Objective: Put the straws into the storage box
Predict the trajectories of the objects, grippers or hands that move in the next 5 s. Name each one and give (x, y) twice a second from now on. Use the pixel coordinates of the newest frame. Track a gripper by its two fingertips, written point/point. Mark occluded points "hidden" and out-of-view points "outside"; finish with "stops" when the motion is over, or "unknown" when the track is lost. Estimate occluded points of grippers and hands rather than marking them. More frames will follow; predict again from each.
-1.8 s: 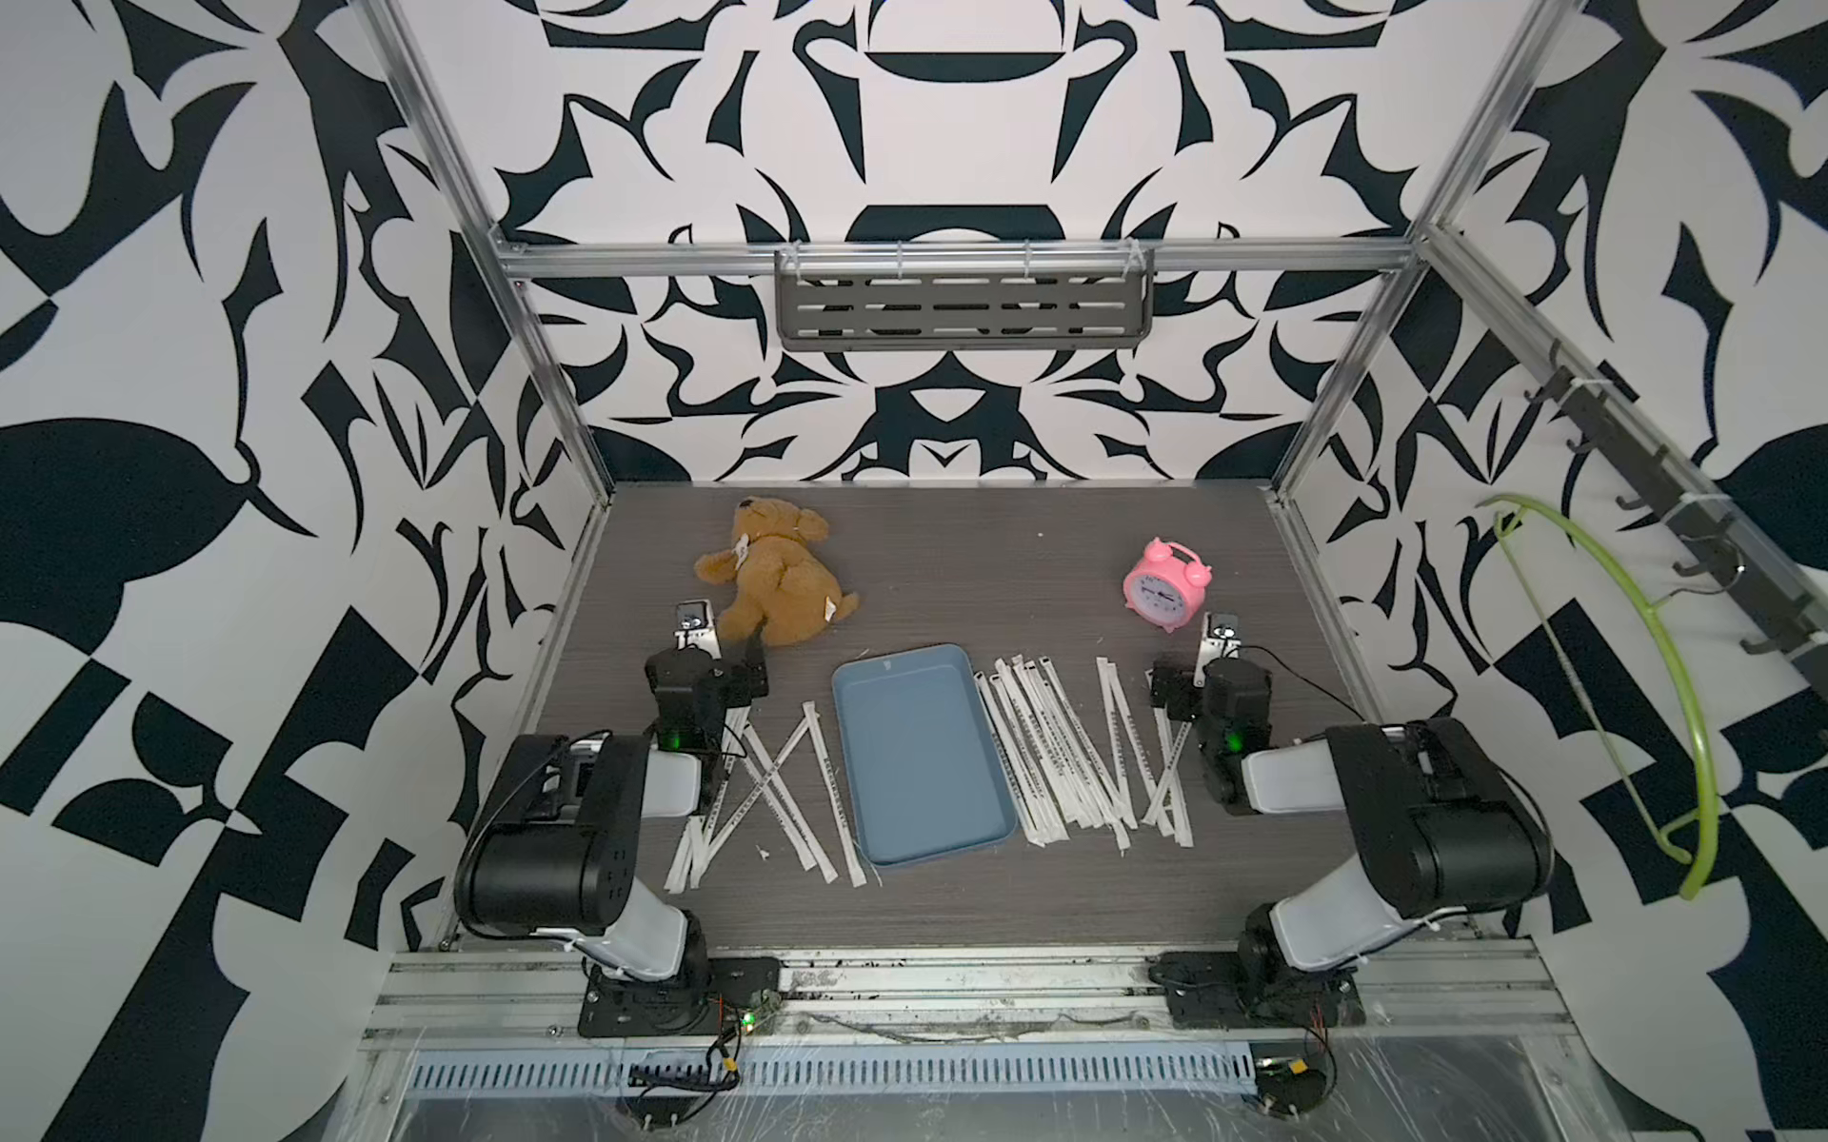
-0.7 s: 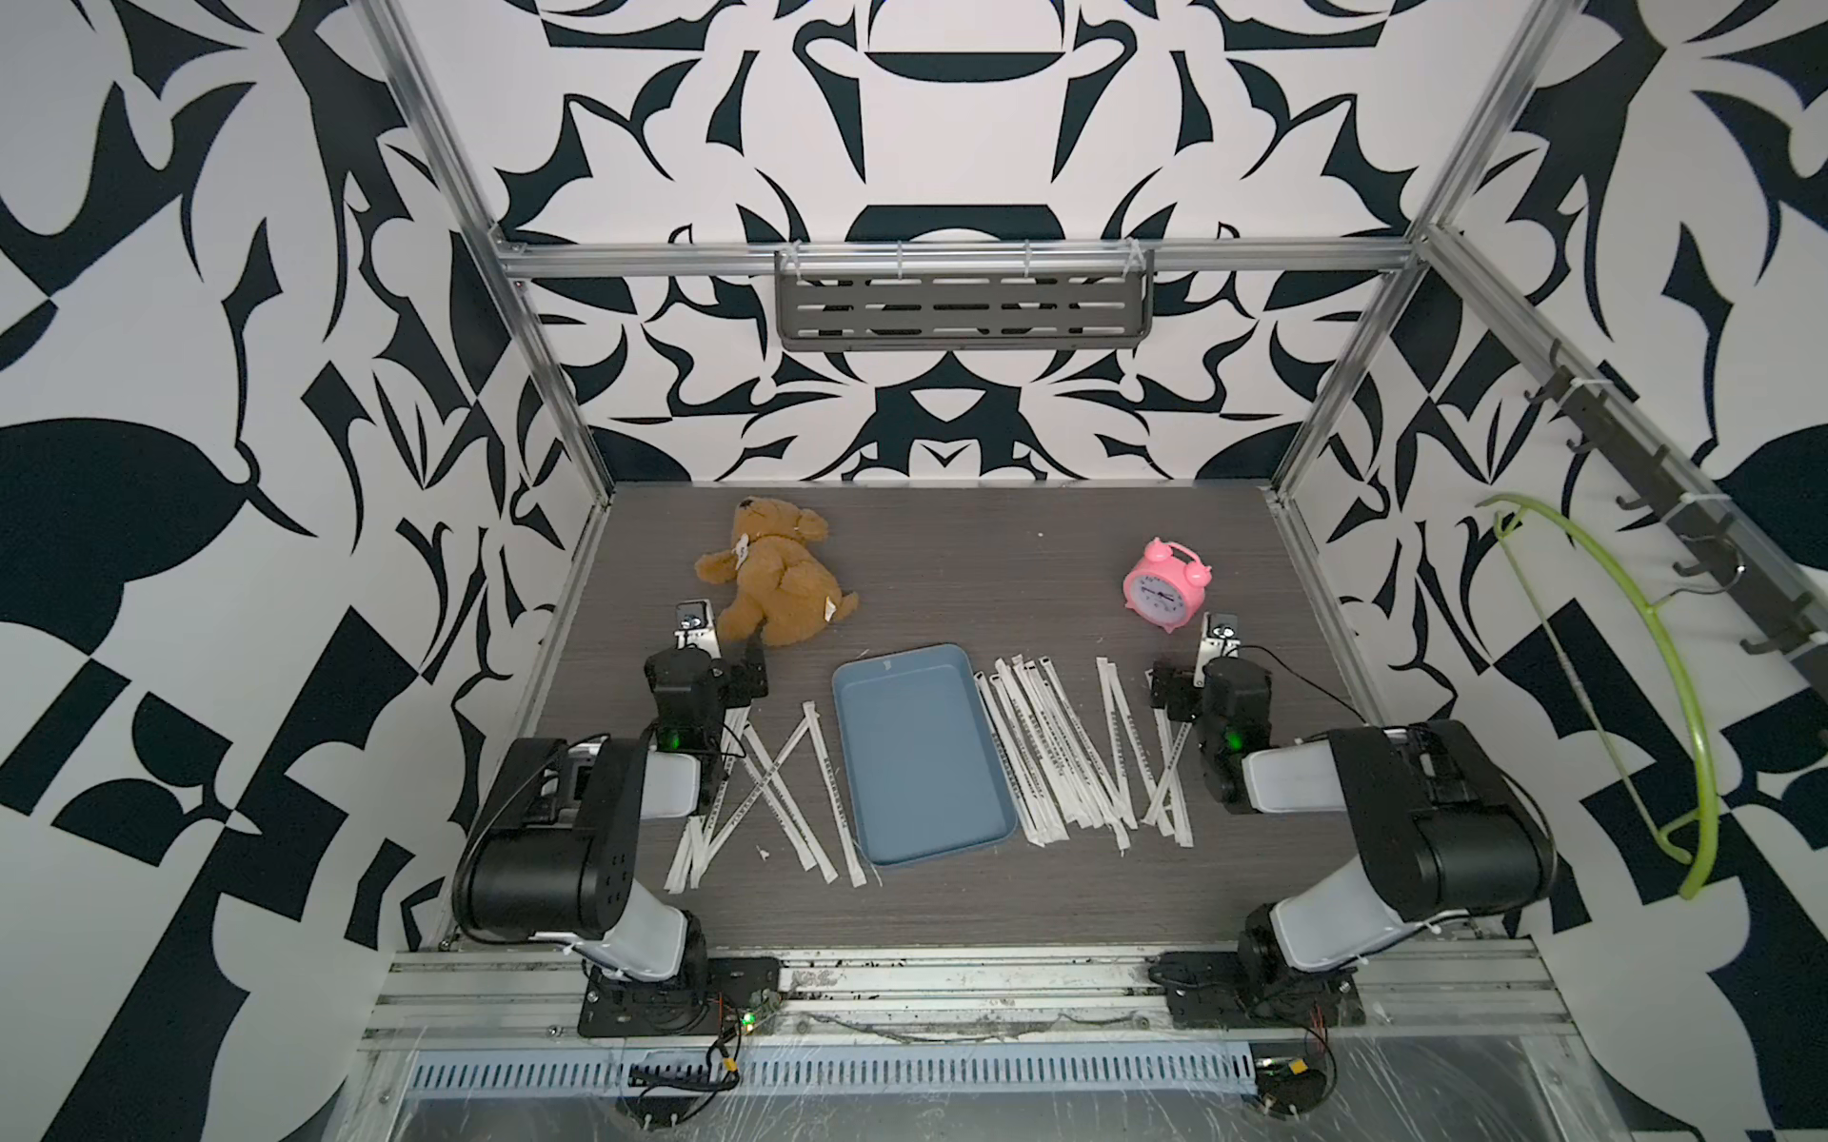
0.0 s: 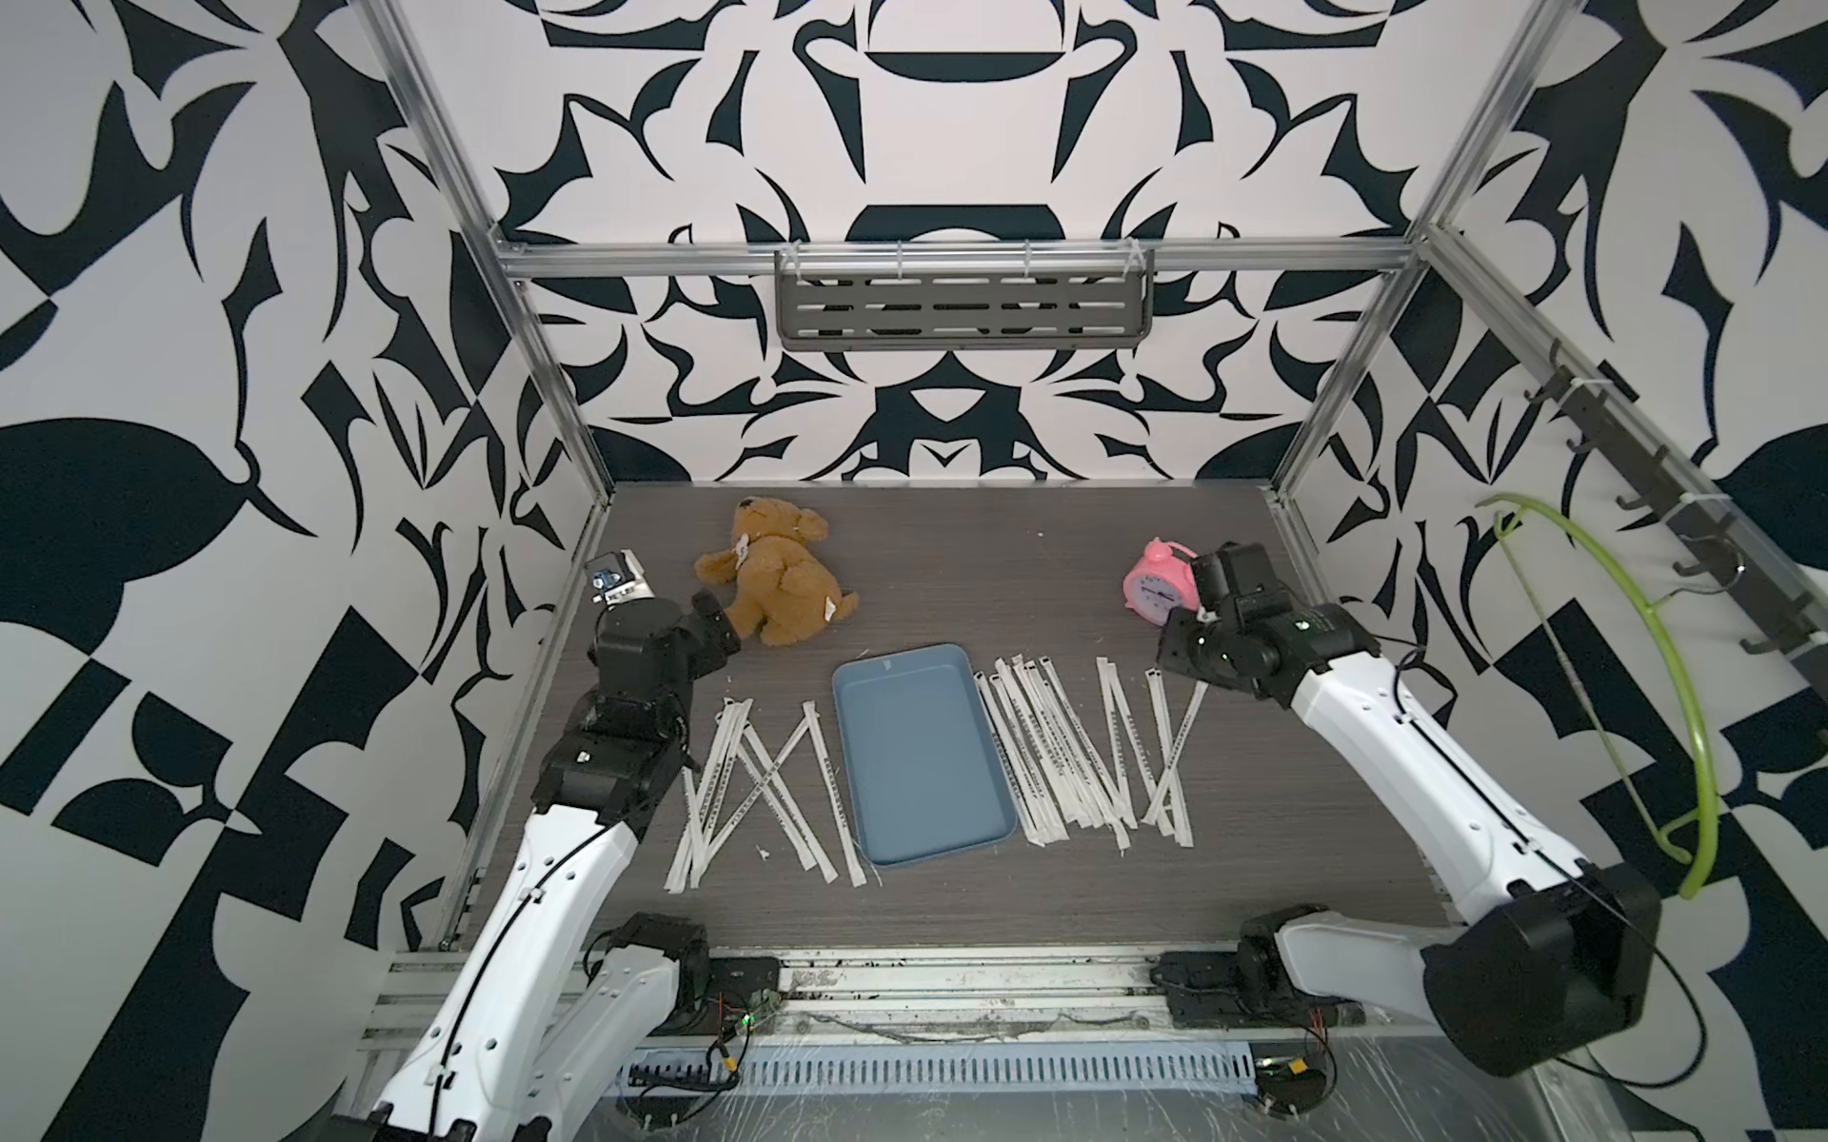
paper-wrapped straw: (1171, 754) (1171, 754) (1171, 754) (1177, 752) (1107, 743) (939, 775) (878, 785) stops
robot's left gripper: (640, 622)/(710, 593) (762, 663)/(819, 647) (786, 673)/(839, 656) (789, 669)/(839, 652) (788, 675)/(836, 660) (713, 719)/(744, 698) (729, 727)/(758, 707) (745, 727)/(771, 709) (747, 726)/(773, 708) (756, 738)/(776, 725) (786, 764)/(808, 752)
robot's right gripper: (1173, 635)/(1195, 643) (1191, 724)/(1215, 736) (1176, 729)/(1192, 737) (1181, 731)/(1190, 734) (1162, 710)/(1163, 710) (892, 727)/(893, 727) (870, 756)/(870, 756) (852, 775)/(855, 774) (844, 777)/(862, 774) (855, 742)/(875, 740) (936, 722)/(949, 722)

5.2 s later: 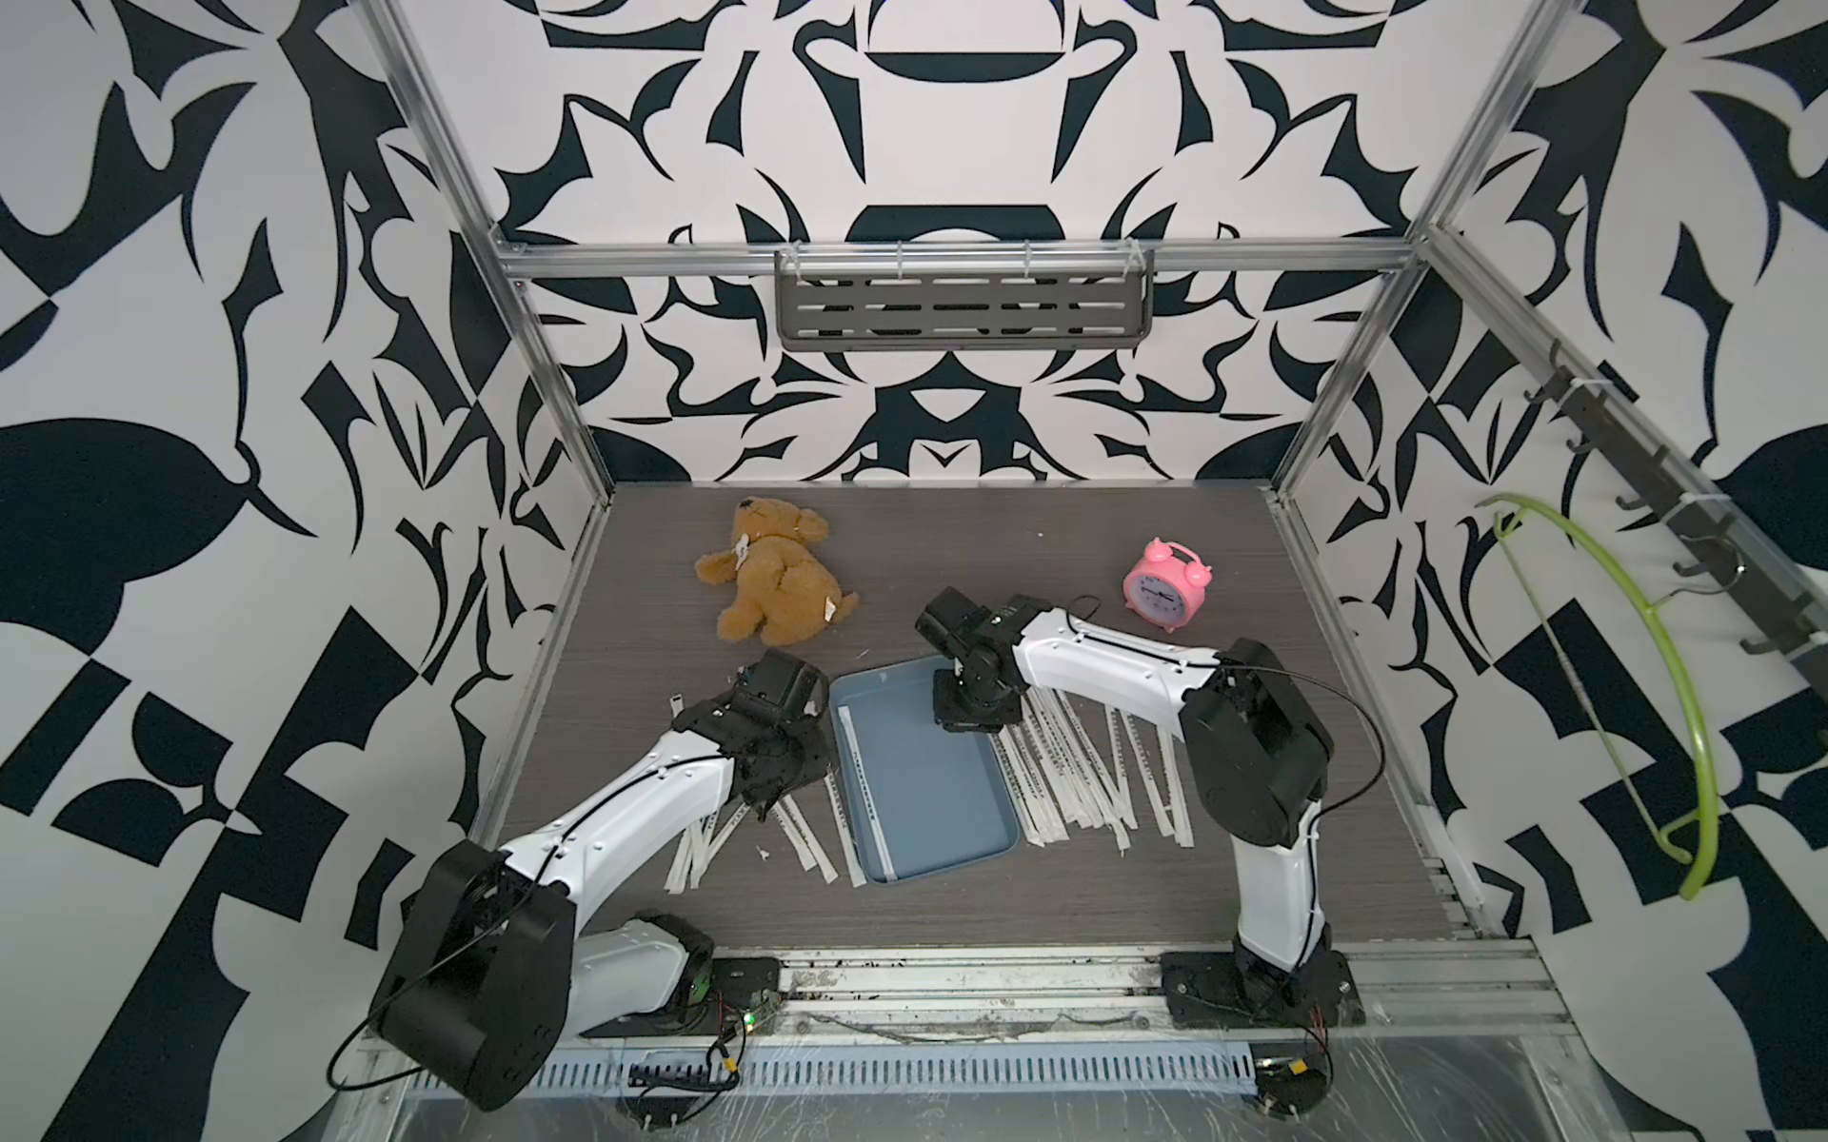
paper-wrapped straw: (834, 794) (835, 792) (837, 791) (834, 791) (823, 762) (894, 762) (896, 782) (882, 782) stops
robot's left gripper: (795, 771)/(816, 761) (811, 773)/(830, 765) (819, 766)/(838, 758) (827, 761)/(833, 759) (815, 721)/(816, 721) (903, 716)/(904, 715) (886, 757)/(886, 757) (877, 756)/(878, 756) (883, 733)/(891, 732) (827, 691)/(877, 685) (785, 708)/(854, 695)
robot's right gripper: (950, 718)/(963, 719) (961, 713)/(976, 713) (958, 711)/(974, 711) (957, 712)/(972, 712) (954, 704)/(969, 705) (952, 704)/(966, 704) (956, 714)/(970, 714) (960, 711)/(974, 712) (959, 711)/(975, 711) (993, 687)/(1009, 688) (1137, 730)/(1163, 735)

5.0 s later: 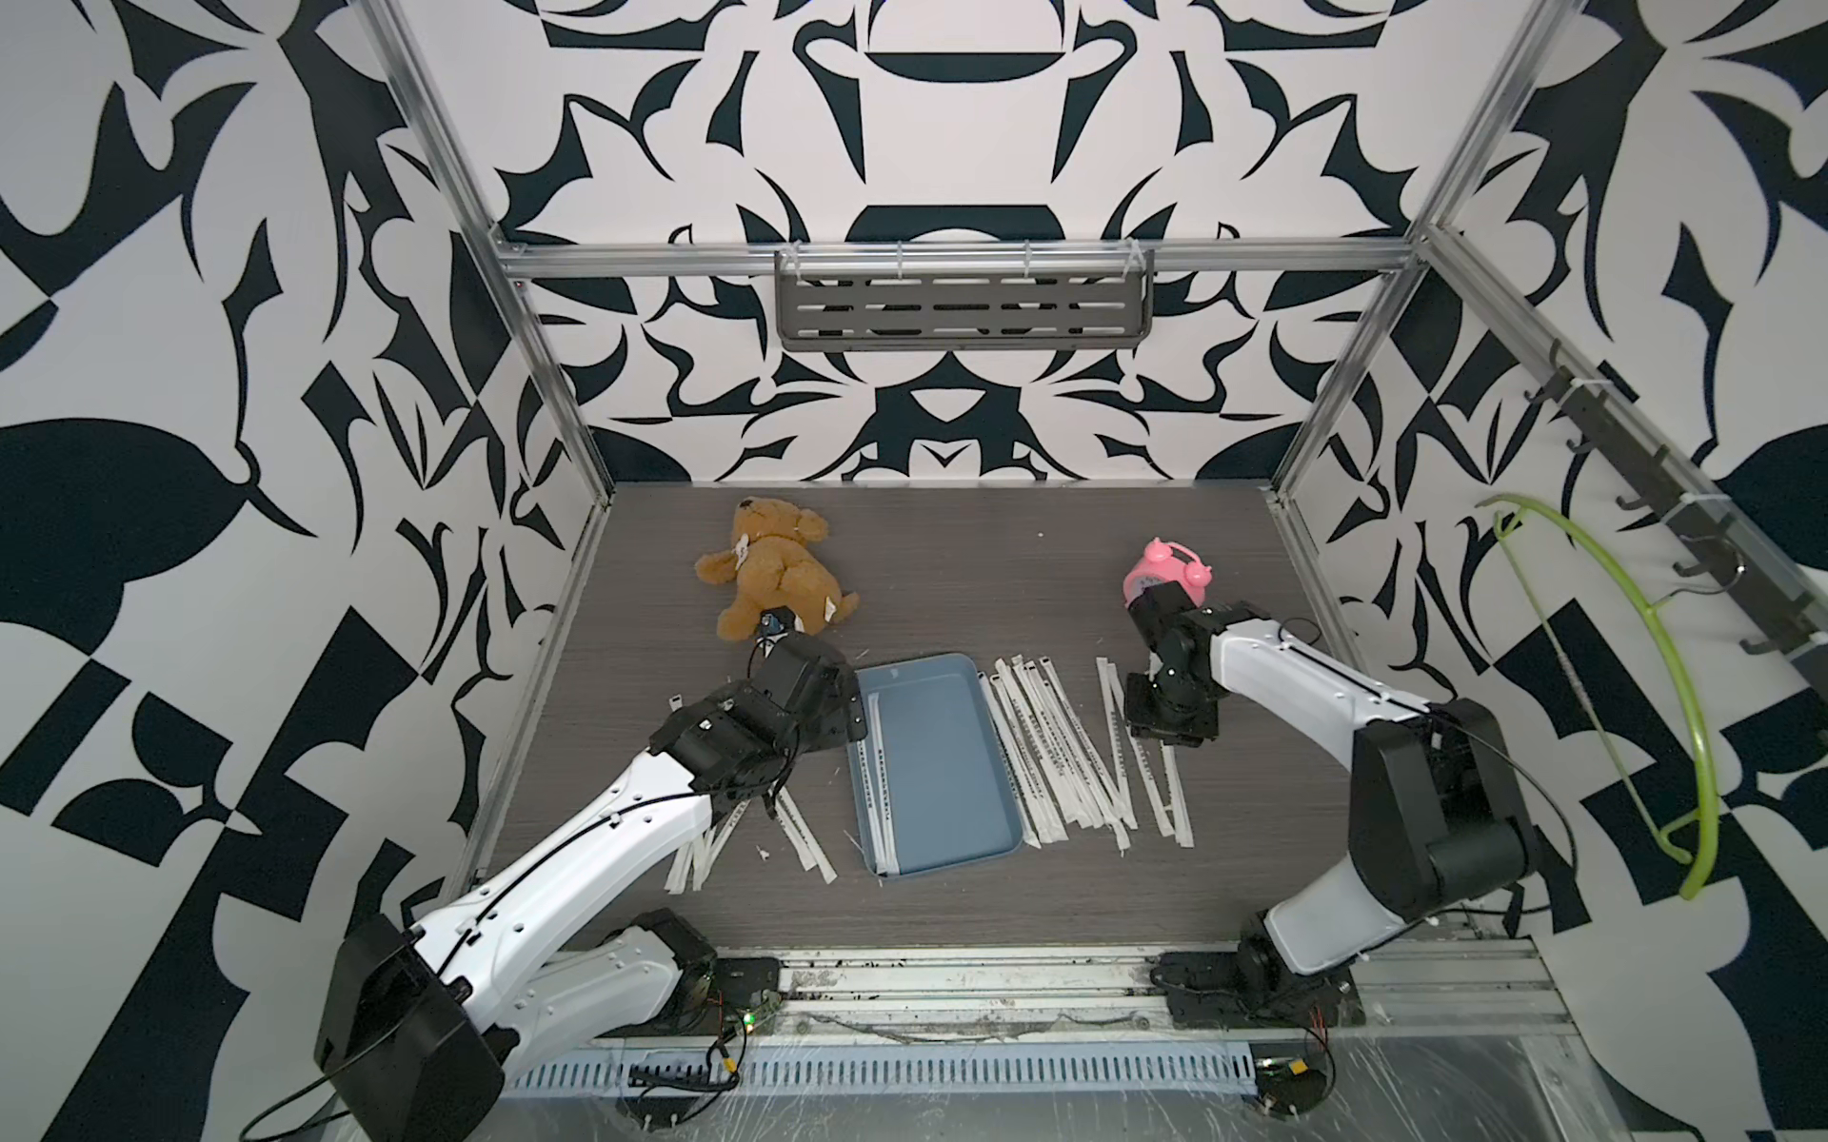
paper-wrapped straw: (1137, 748) (1135, 742) (1134, 735) (1007, 761) (900, 782) stops
robot's left gripper: (785, 708)/(854, 695) (803, 708)/(864, 688) (808, 711)/(859, 687) (809, 721)/(855, 698) (817, 750)/(852, 729) (825, 746)/(858, 726) (827, 745)/(859, 726) (807, 741)/(841, 725) (752, 750)/(787, 740) (753, 764)/(790, 754) (762, 745)/(800, 734)
robot's right gripper: (1137, 730)/(1163, 735) (1127, 743)/(1144, 746) (1134, 734)/(1137, 734) (1005, 726)/(1008, 726) (901, 780)/(902, 780) (887, 785)/(888, 785) (884, 787)/(897, 787) (896, 770)/(912, 768) (996, 713)/(1011, 714) (1080, 700)/(1099, 703) (1105, 694)/(1136, 700)

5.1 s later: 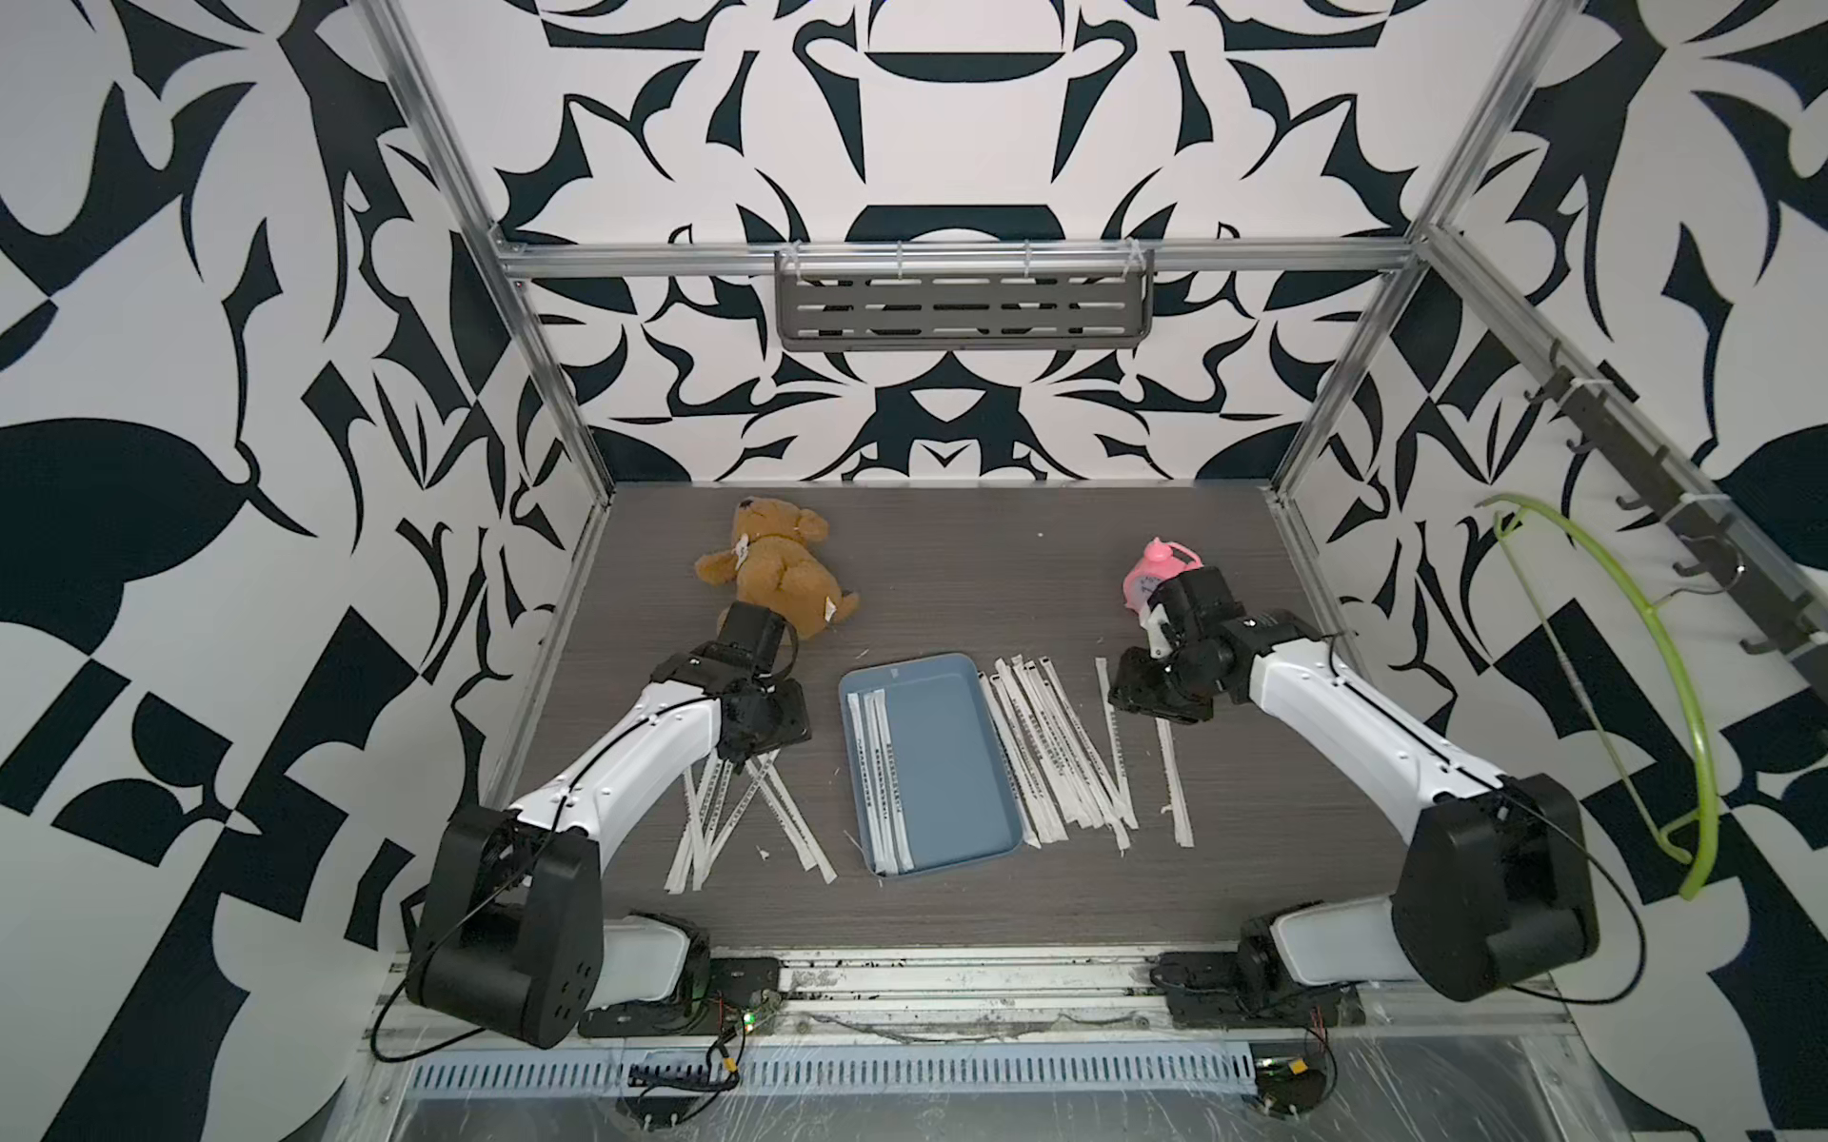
paper-wrapped straw: (754, 794) (752, 794) (750, 794) (752, 794) (760, 794) (814, 783) (928, 777) (918, 777) (914, 779) (905, 779) (894, 779)
robot's left gripper: (765, 738)/(804, 726) (761, 738)/(798, 727) (771, 723)/(803, 722) (774, 742)/(802, 744) (778, 730)/(786, 731) (793, 696)/(797, 696) (917, 707)/(920, 706) (906, 720)/(909, 720) stops

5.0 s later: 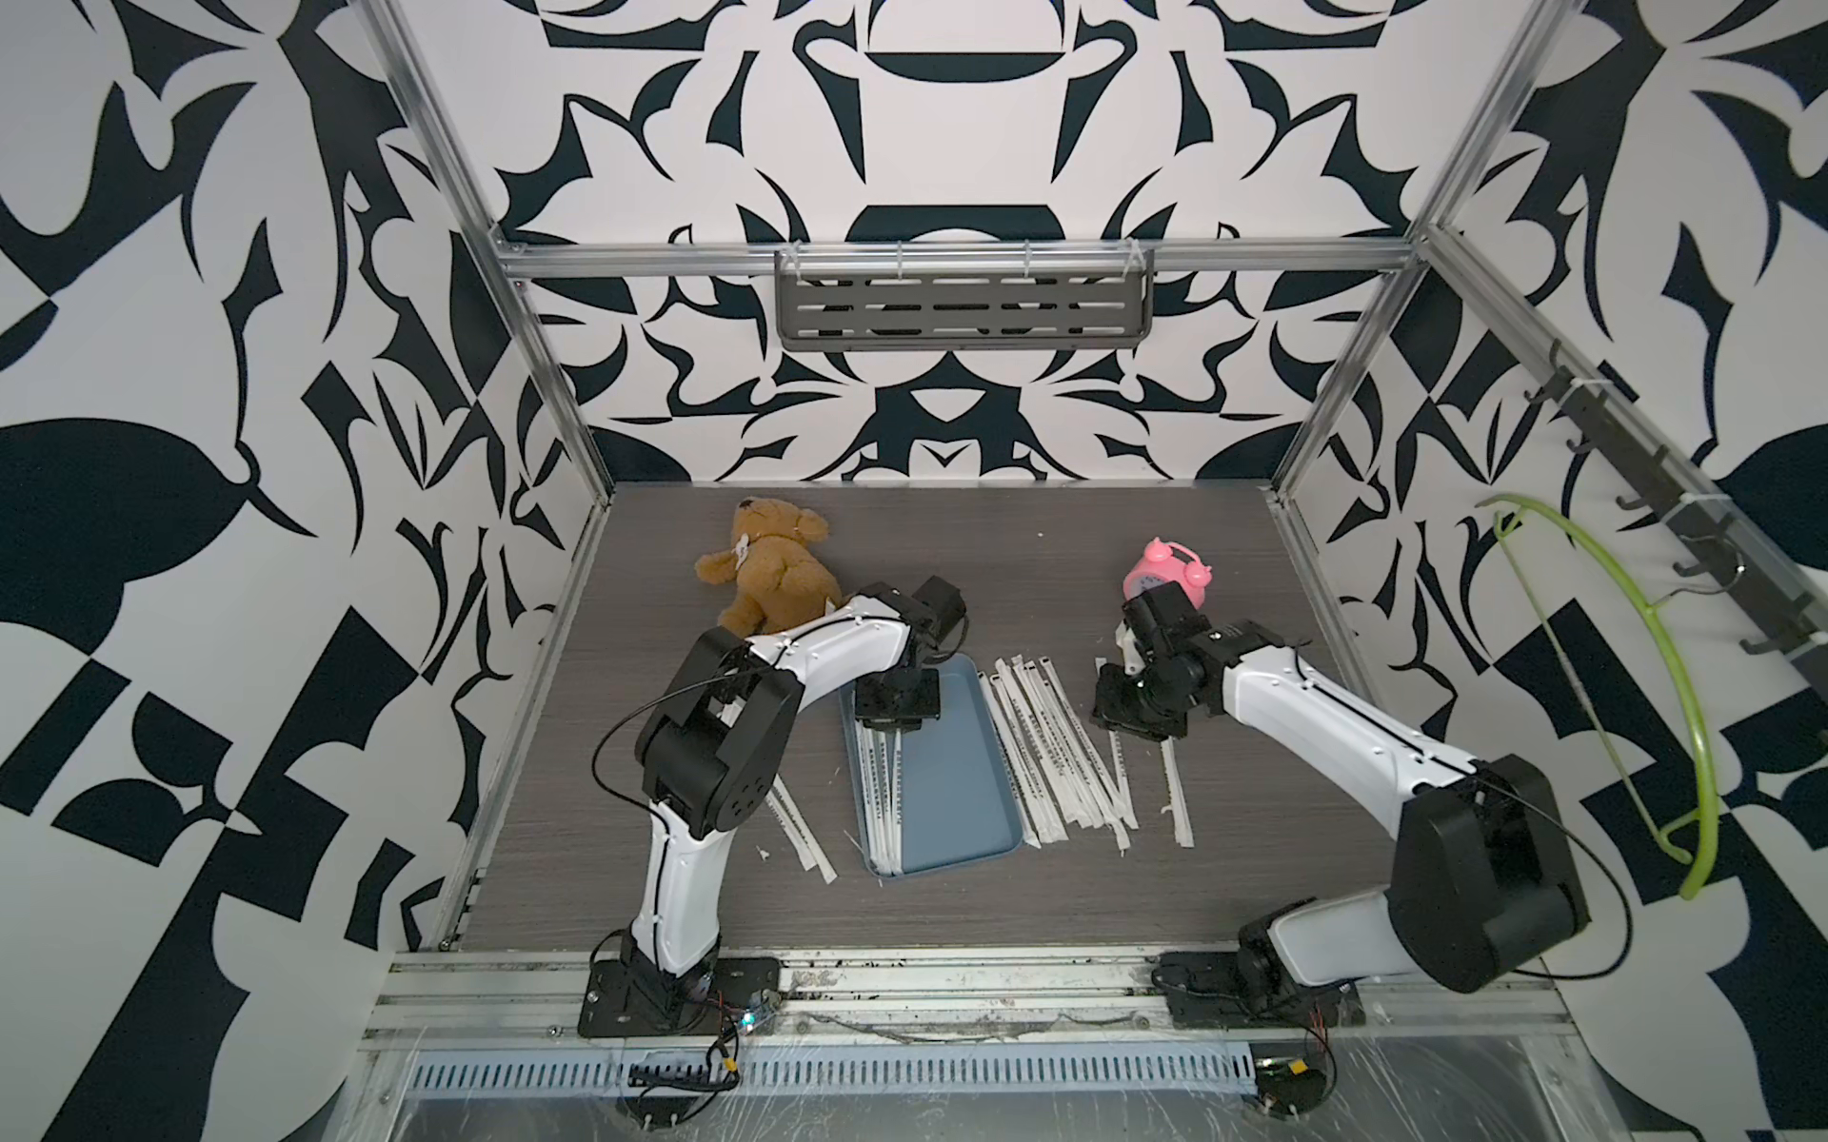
paper-wrapped straw: (1114, 742) (1114, 742) (1114, 742) (1114, 742) (1112, 735) (1062, 728) (948, 734) (915, 779) stops
robot's left gripper: (894, 728)/(903, 728) (894, 724)/(906, 723) (866, 730)/(893, 727) (801, 702)/(856, 691) (802, 714)/(856, 702) (803, 727)/(855, 715) (801, 752)/(845, 737) (822, 767)/(859, 752) (826, 767)/(862, 751) (817, 770)/(856, 755) (758, 745)/(793, 728)
robot's right gripper: (1089, 714)/(1111, 720) (1085, 717)/(1108, 722) (1111, 718)/(1129, 722) (1107, 730)/(1128, 732) (1109, 730)/(1113, 730) (1107, 692)/(1108, 692) (952, 716)/(952, 716) (920, 781)/(920, 781) (908, 780)/(908, 780) (906, 781)/(916, 779) (902, 772)/(924, 768)

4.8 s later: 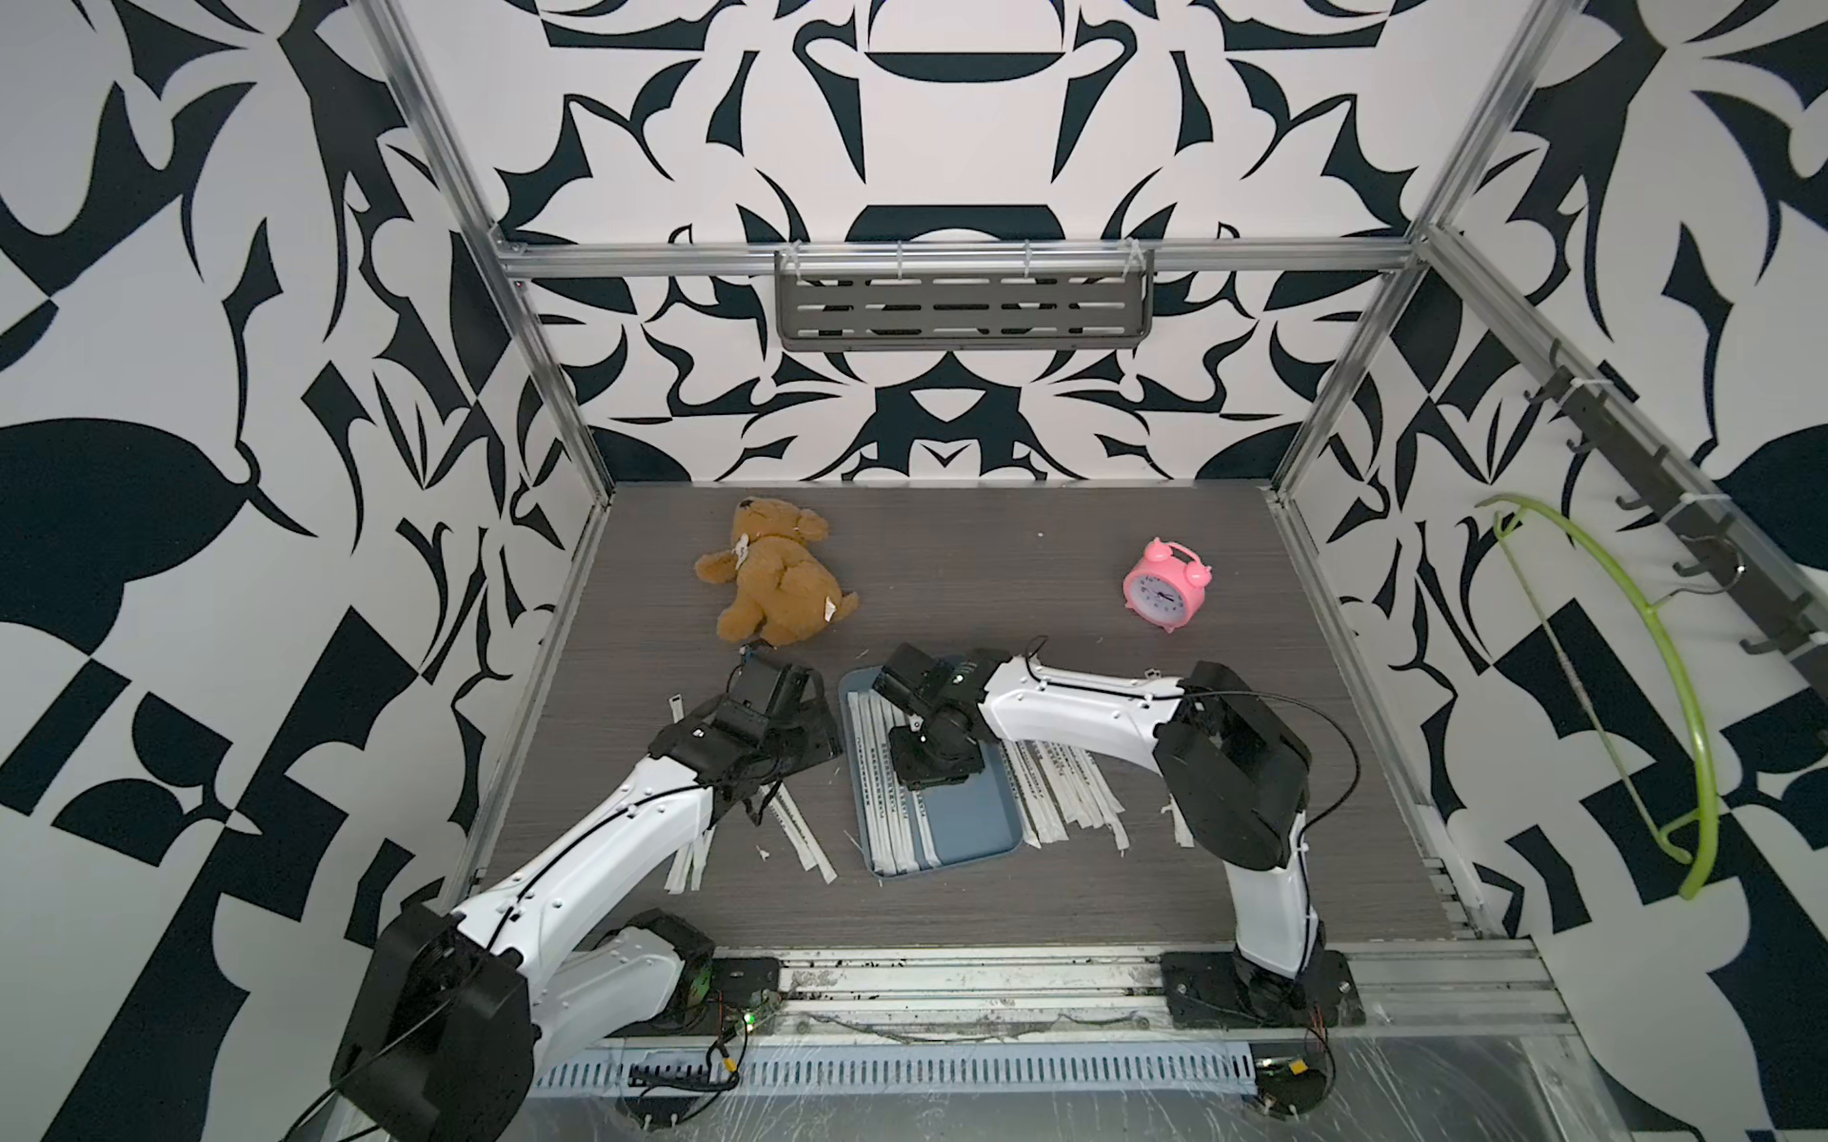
paper-wrapped straw: (788, 802) (788, 802) (791, 799) (791, 797) (791, 797) (790, 798) (788, 799) (799, 791) (861, 760) (932, 775) (924, 779)
robot's left gripper: (795, 743)/(836, 727) (732, 766)/(757, 749) (759, 777)/(783, 764) (766, 765)/(784, 756) (773, 762)/(787, 755) (764, 763)/(781, 755) (765, 773)/(781, 766) (778, 767)/(782, 766) (863, 714)/(865, 714) (928, 738)/(929, 738) (921, 744)/(923, 744)
robot's right gripper: (902, 777)/(920, 774) (903, 743)/(925, 740) (918, 755)/(940, 750) (919, 754)/(941, 750) (922, 749)/(944, 745) (922, 749)/(944, 745) (922, 749)/(944, 745) (925, 746)/(947, 742) (961, 705)/(982, 703) (978, 711)/(1000, 710) (978, 712)/(1000, 711)

